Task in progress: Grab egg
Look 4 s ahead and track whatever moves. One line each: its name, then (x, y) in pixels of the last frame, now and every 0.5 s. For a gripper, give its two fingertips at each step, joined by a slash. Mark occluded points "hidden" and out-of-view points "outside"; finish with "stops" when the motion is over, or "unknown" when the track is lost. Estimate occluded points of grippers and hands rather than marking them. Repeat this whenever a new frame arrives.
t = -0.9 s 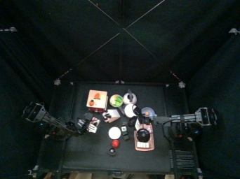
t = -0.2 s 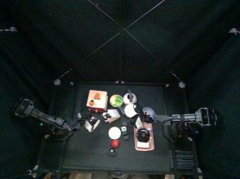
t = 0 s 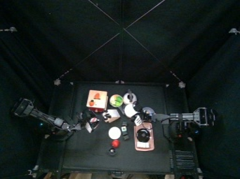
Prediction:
left gripper: (91, 132)/(98, 123) (92, 127)/(98, 117) (91, 126)/(97, 117) (89, 126)/(95, 116) (88, 125)/(95, 115) (88, 125)/(94, 115) stops
right gripper: (135, 125)/(131, 118) (133, 122)/(129, 113) (128, 115)/(130, 106) (127, 113)/(130, 103) (127, 112)/(129, 102) (128, 113)/(127, 102) (127, 114)/(124, 102) (126, 113)/(122, 102) (125, 112)/(121, 101)

